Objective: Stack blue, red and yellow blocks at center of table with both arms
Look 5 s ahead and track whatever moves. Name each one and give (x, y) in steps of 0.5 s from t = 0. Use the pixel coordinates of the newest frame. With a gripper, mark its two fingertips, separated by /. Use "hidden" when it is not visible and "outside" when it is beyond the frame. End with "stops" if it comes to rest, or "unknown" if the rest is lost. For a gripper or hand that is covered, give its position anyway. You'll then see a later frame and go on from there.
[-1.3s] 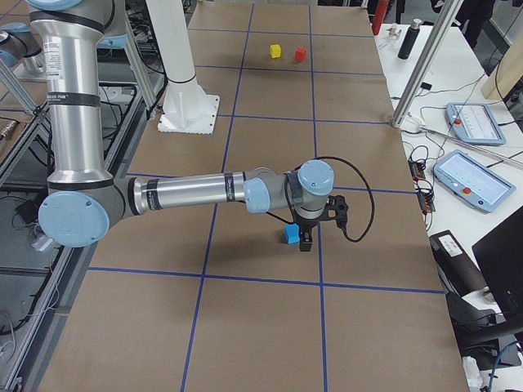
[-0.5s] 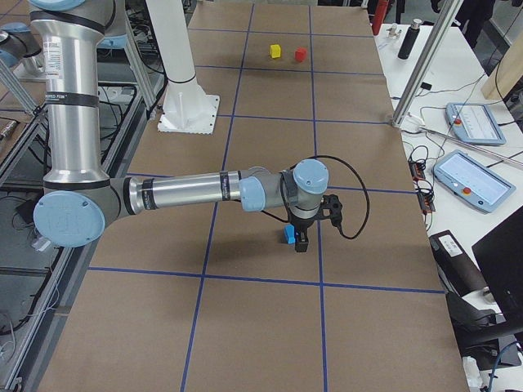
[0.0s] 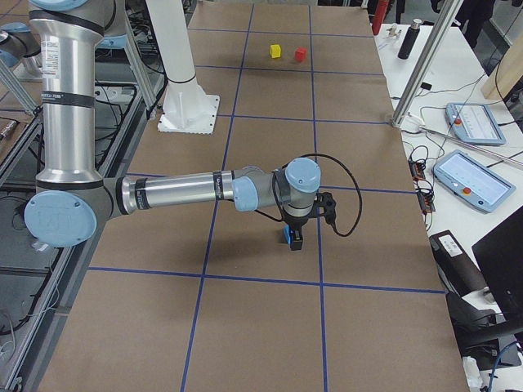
blue block: (292, 234) (292, 234) (292, 234) (292, 234) (292, 234) (292, 234) (295, 225) (302, 195) (307, 152) (301, 119) (296, 115)
robot's right gripper: (290, 220)/(293, 246) (285, 218)/(290, 241) (282, 215)/(290, 235) (287, 220)/(296, 239) (289, 225)/(297, 244) (287, 225)/(294, 243) (289, 221)/(294, 233) (303, 193)/(306, 204) (306, 144)/(306, 153) (298, 113)/(298, 121) (292, 107)/(291, 115)

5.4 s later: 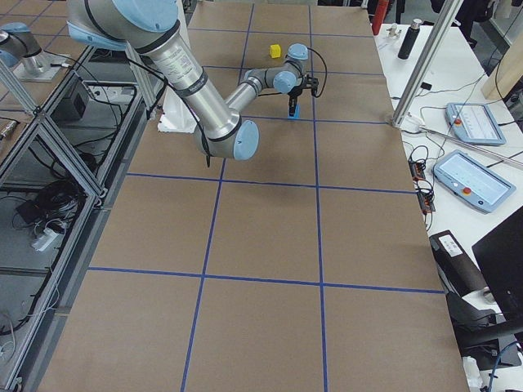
robot's left gripper: outside outside outside outside outside outside outside outside outside outside (291, 12)/(290, 18)

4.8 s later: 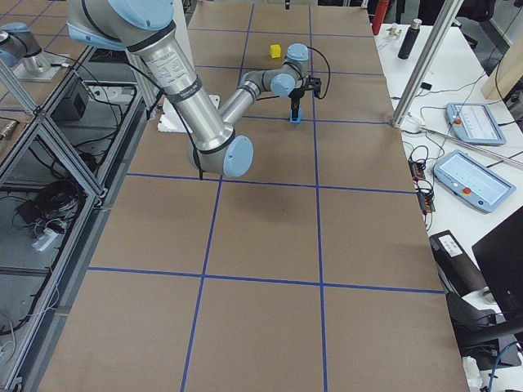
red block: hidden hidden (300, 54) (300, 54) (300, 54) (300, 54) (300, 54) (300, 54) (301, 53) (303, 52) (302, 70)
robot's left gripper: (288, 3)/(288, 9) (295, 25)/(292, 33) (298, 40)/(294, 47) (297, 47)/(292, 53) (298, 46)/(293, 52) (300, 46)/(294, 52) (301, 48)/(296, 54) (303, 49)/(298, 56) (302, 51)/(299, 56) (304, 51)/(302, 55) (304, 64)/(304, 69)
robot's right gripper: (295, 106)/(294, 120) (291, 120)/(290, 136) (288, 130)/(285, 146) (287, 132)/(285, 148) (287, 133)/(285, 149) (287, 133)/(285, 149) (287, 133)/(284, 150) (287, 133)/(284, 149) (287, 133)/(284, 149) (287, 132)/(285, 148) (291, 143)/(290, 160)

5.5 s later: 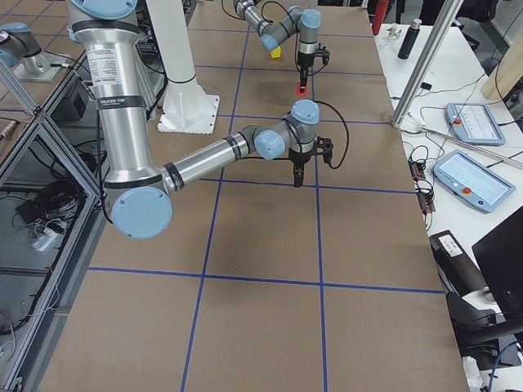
red block: (301, 89) (299, 100) (298, 102) (297, 105) stops
robot's left gripper: (302, 86)/(302, 92) (301, 97)/(301, 103) (298, 100)/(297, 107) (298, 101)/(297, 108) (297, 102)/(297, 109) (297, 102)/(297, 109) (297, 102)/(297, 109) (297, 103)/(296, 109) (297, 103)/(296, 110) (297, 99)/(296, 110) (293, 81)/(291, 92)
robot's right gripper: (297, 166)/(297, 185) (296, 176)/(297, 196) stops

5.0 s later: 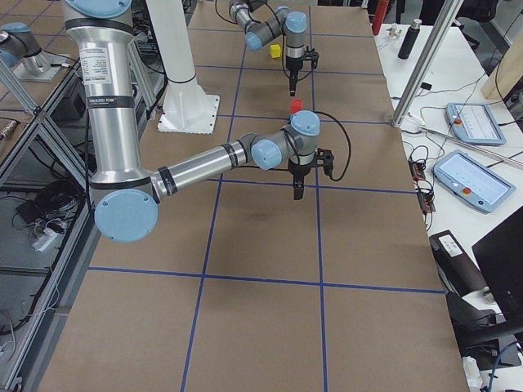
yellow block: (275, 51) (275, 51) (275, 51) (275, 51) (275, 51) (275, 51) (275, 51) (282, 59) (296, 73) (301, 82) (302, 89)
robot's left gripper: (294, 85)/(293, 95) (282, 52)/(278, 61) (274, 38)/(273, 46) (273, 42)/(275, 49) (276, 46)/(278, 54) (276, 47)/(278, 54) (275, 49)/(277, 54) (281, 51)/(283, 56) (296, 68)/(297, 73) (307, 85)/(307, 92) (307, 91)/(307, 98)

